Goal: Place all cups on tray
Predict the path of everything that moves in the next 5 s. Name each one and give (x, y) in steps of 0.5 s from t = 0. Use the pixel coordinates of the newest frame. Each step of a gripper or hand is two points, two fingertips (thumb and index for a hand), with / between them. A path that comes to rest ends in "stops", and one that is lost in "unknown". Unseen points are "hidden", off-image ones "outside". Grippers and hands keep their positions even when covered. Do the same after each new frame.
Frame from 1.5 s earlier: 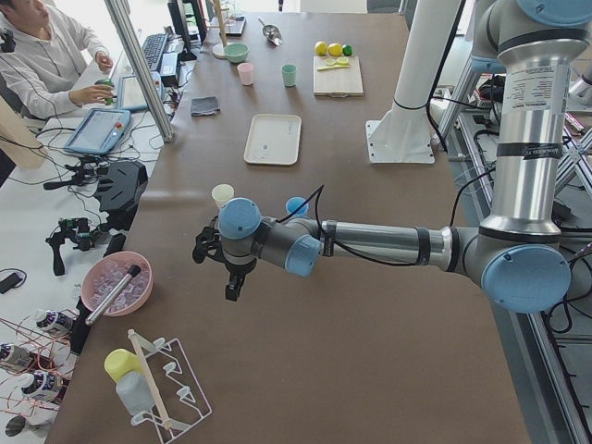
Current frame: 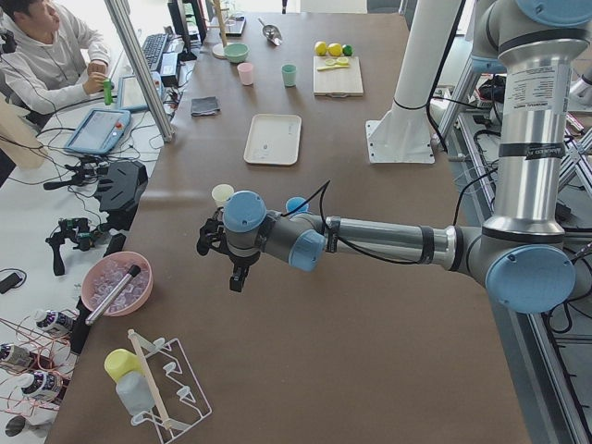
green cup: (289, 75) (289, 75) (289, 75) (289, 75) (289, 75) (290, 75) (288, 83) (284, 95) (281, 105) (282, 108) (283, 112)
blue cup: (297, 211) (297, 211) (297, 211) (297, 211) (297, 211) (297, 211) (297, 211) (297, 211) (297, 209) (296, 202) (295, 194)
left gripper: (236, 290)/(240, 278) (236, 291)/(240, 279) (237, 292)/(240, 280) (237, 293)/(241, 281) (237, 293)/(241, 281) (236, 292)/(240, 280) (248, 273)/(251, 262) (265, 246)/(266, 236) (279, 223)/(280, 214) (284, 213)/(285, 204) (289, 204)/(290, 195)
right gripper: (280, 11)/(281, 8) (282, 22)/(283, 19) (284, 34)/(285, 30) (287, 53)/(288, 49) (289, 66)/(290, 62) (289, 69)/(290, 66) (287, 79)/(288, 75) (284, 90)/(285, 87) (281, 100)/(282, 96) (277, 98)/(280, 93) (274, 97)/(278, 91)
hand on the right: (94, 71)/(101, 75) (94, 72)/(101, 75) (94, 72)/(101, 76) (94, 72)/(101, 76) (94, 72)/(101, 76) (94, 71)/(101, 75) (94, 71)/(101, 75) (94, 71)/(101, 75) (98, 69)/(105, 73) (117, 59)/(125, 61) (136, 49)/(146, 49)

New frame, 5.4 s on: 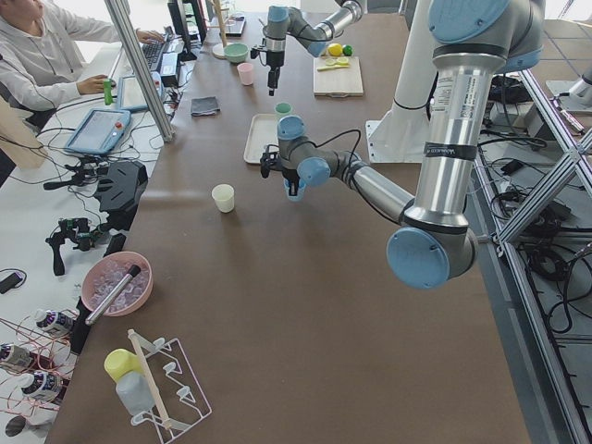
pink cup: (245, 73) (245, 73) (245, 73) (245, 73) (245, 73) (245, 73) (247, 84) (248, 96) (254, 108) (261, 118) (262, 118)
blue cup: (294, 188) (285, 168) (276, 147) (271, 137) stops
left gripper: (293, 195)/(294, 187) (284, 174)/(285, 167) (276, 153)/(276, 146) (272, 142)/(273, 136) (274, 142)/(275, 135) (277, 142)/(277, 134) (248, 167)/(251, 158) (220, 193)/(224, 181) (203, 208)/(208, 196) (206, 210)/(210, 199) (218, 209)/(221, 198)
right gripper: (271, 96)/(276, 89) (262, 83)/(267, 76) (253, 70)/(258, 62) (249, 64)/(253, 57) (248, 67)/(252, 60) (248, 69)/(252, 63) (249, 80)/(253, 74) (251, 91)/(254, 85) (257, 102)/(259, 97) (262, 109)/(266, 103) (256, 106)/(264, 99)
hand on the left: (101, 76)/(109, 79) (101, 76)/(109, 79) (101, 76)/(109, 79) (101, 76)/(109, 79) (101, 76)/(109, 79) (101, 76)/(109, 79) (99, 74)/(107, 78) (96, 73)/(104, 76) (78, 47)/(82, 47) (51, 13)/(52, 6) (45, 13)/(45, 5)
hand on the right: (153, 41)/(164, 39) (152, 41)/(163, 39) (152, 41)/(163, 40) (151, 42)/(163, 39) (151, 42)/(162, 39) (150, 43)/(162, 38) (119, 57)/(128, 55) (87, 72)/(93, 73) (73, 79)/(76, 81) (76, 75)/(78, 79) (76, 74)/(78, 78)

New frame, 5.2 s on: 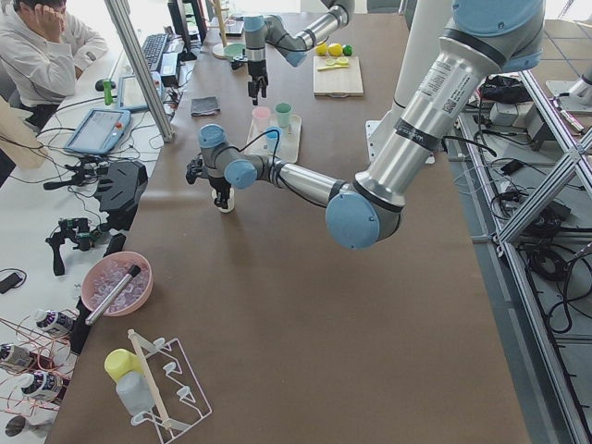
cream cup: (223, 199) (227, 173) (234, 154) (245, 149) (255, 144) stops
left gripper: (222, 208)/(225, 198) (225, 180)/(228, 171) (231, 159)/(233, 151) (240, 154)/(242, 145) (249, 148)/(251, 140) (239, 170)/(245, 157) (226, 198)/(236, 180) (212, 226)/(227, 203) (216, 233)/(231, 209) (225, 234)/(240, 208) (224, 236)/(239, 210)
right gripper: (254, 105)/(264, 98) (251, 98)/(260, 90) (250, 91)/(259, 84) (252, 87)/(260, 80) (254, 82)/(262, 77) (260, 65)/(266, 60) (266, 45)/(270, 40) (272, 25)/(274, 21) (275, 19)/(276, 15) stops
hand on the left: (43, 13)/(43, 5) (42, 13)/(43, 4) (40, 13)/(42, 4) (34, 14)/(37, 5) (29, 16)/(32, 6) (30, 16)/(33, 6) (33, 16)/(35, 6) stops

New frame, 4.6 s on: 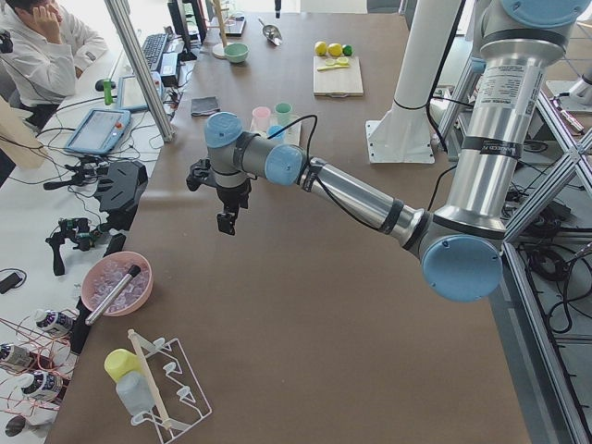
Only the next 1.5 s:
left gripper: (228, 234)/(242, 208) (223, 236)/(239, 210) (218, 238)/(235, 212) (218, 240)/(234, 215)

